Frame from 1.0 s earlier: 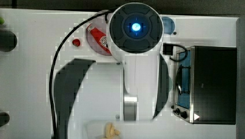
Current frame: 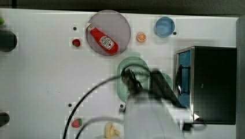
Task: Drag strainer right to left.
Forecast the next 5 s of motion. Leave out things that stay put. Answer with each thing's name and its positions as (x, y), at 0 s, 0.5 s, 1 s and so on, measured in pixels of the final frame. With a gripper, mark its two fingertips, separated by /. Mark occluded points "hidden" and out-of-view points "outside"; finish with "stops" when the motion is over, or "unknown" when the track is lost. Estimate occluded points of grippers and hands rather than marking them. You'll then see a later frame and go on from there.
green oval strainer: (133, 81) (133, 81) (133, 81) (133, 81) (126, 80) (114, 82) (98, 84) (85, 83) (72, 83) (61, 82) (56, 81)
gripper: (145, 99)/(131, 76) (133, 97)/(129, 80) (129, 92)/(126, 76) (122, 92)/(121, 77) (115, 92)/(114, 77) (104, 92)/(103, 77) (85, 95)/(84, 79) (73, 96)/(74, 81) (63, 91)/(64, 75) (54, 91)/(55, 76) (46, 91)/(45, 75)

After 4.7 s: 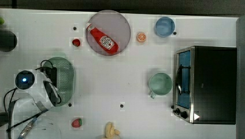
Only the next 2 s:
gripper: (49, 91)/(49, 75) (46, 92)/(46, 76) (53, 94)/(51, 78) (74, 72)/(66, 50) (164, 85)/(152, 58)

